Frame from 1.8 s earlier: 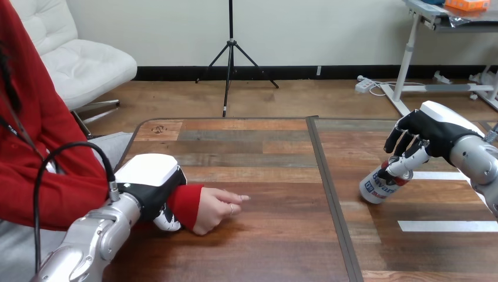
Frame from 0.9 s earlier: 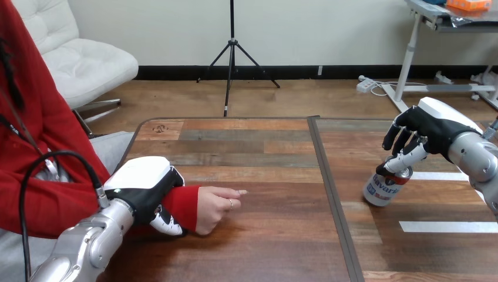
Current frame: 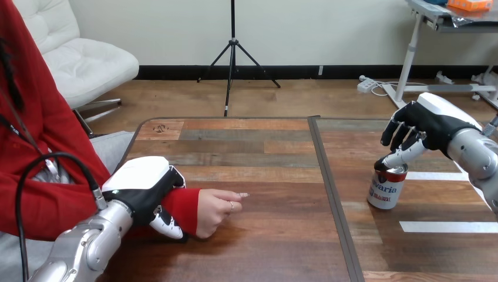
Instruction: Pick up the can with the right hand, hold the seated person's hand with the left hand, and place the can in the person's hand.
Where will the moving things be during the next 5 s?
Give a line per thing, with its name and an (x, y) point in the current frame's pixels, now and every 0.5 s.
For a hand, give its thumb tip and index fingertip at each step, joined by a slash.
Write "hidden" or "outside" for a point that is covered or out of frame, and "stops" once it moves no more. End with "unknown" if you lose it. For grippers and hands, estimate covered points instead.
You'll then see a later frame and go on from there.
right robot hand: (376, 166)/(384, 144) (375, 164)/(383, 141) (371, 168)/(381, 143) (368, 174)/(380, 148) (368, 182)/(381, 155) (367, 185)/(380, 158) (369, 188)/(380, 159) (372, 191)/(381, 160) (380, 192)/(383, 161) stops

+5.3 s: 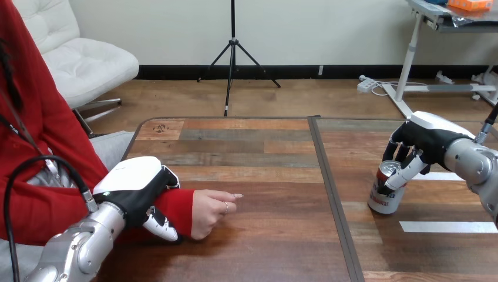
red and white drink can: (387, 188) (386, 186) (385, 186) (385, 187) (385, 187) (383, 185) (378, 178) (372, 171) (366, 167) (362, 167) (352, 170)
left robot hand: (179, 239)/(178, 192) (178, 239)/(178, 192) (179, 239)/(179, 192) (182, 235)/(181, 188) (184, 228)/(181, 181) (185, 224)/(182, 177) (187, 222)/(183, 175) (188, 220)/(185, 173) stops
right robot hand: (379, 191)/(384, 163) (378, 190)/(382, 162) (378, 189)/(381, 161) (377, 190)/(381, 162) (377, 190)/(381, 162) (375, 188)/(380, 160) (371, 181)/(376, 153) (365, 174)/(370, 146) (359, 172)/(363, 144) (354, 172)/(358, 144) (345, 174)/(349, 146)
person's hand: (242, 196)/(234, 206) (242, 196)/(234, 206) (243, 195)/(235, 205) (245, 190)/(237, 201) (246, 180)/(239, 191) (247, 177)/(240, 187) (248, 175)/(243, 187) (250, 172)/(250, 186) (252, 169)/(261, 187) (252, 165)/(272, 192) (251, 163)/(278, 199)

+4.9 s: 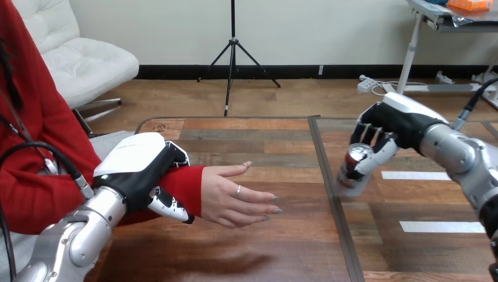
red and white drink can: (356, 170) (339, 169) (320, 164) (304, 164) (292, 168) (280, 168) (269, 166) (261, 167) (260, 167) (260, 165) (260, 163)
left robot hand: (191, 219)/(188, 171) (193, 220)/(190, 172) (197, 222)/(192, 175) (197, 226)/(193, 179) (197, 227)/(192, 180) (201, 222)/(194, 176) (205, 215)/(197, 170) (207, 211)/(199, 166) (208, 210)/(199, 166) (208, 208)/(199, 164) (209, 206)/(199, 163)
right robot hand: (348, 175)/(352, 146) (332, 174)/(336, 145) (314, 170)/(317, 141) (299, 171)/(302, 141) (287, 174)/(289, 143) (276, 175)/(278, 144) (265, 176)/(265, 143) (257, 178)/(258, 145) (256, 179)/(257, 146) (256, 176)/(256, 144) (255, 173)/(256, 141)
person's hand: (251, 163)/(278, 198) (251, 164)/(280, 202) (254, 167)/(282, 203) (252, 171)/(282, 206) (250, 170)/(281, 204) (251, 164)/(282, 198) (252, 157)/(284, 190) (252, 155)/(284, 185) (252, 157)/(280, 182) (252, 155)/(278, 179) (252, 152)/(278, 175)

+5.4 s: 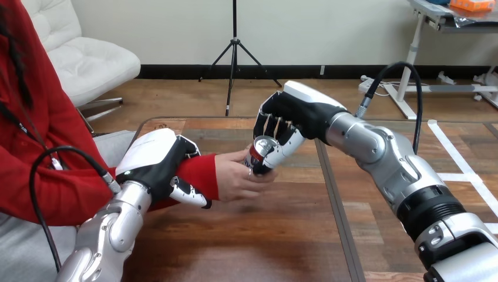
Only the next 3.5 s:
red and white drink can: (260, 160) (266, 149) (271, 141) (263, 148) (247, 165) hidden (156, 171) (157, 173)
left robot hand: (209, 204)/(199, 161) (227, 193)/(217, 146) (248, 182)/(235, 129) (278, 176)/(255, 113) (277, 190)/(258, 123) (269, 199)/(247, 140) (249, 182)/(233, 146) (209, 166)/(220, 157)
right robot hand: (254, 170)/(255, 139) (244, 153)/(248, 122) (235, 132)/(242, 101) (237, 99)/(241, 67) (258, 92)/(261, 60) (276, 118)/(276, 85) (306, 143)/(286, 98) (340, 166)/(306, 127)
person's hand: (251, 150)/(277, 172) (253, 141)/(282, 160) (256, 134)/(286, 152) (254, 137)/(277, 161) (213, 157)/(234, 182) (148, 170)/(174, 190) (142, 163)/(167, 183) (143, 165)/(168, 184)

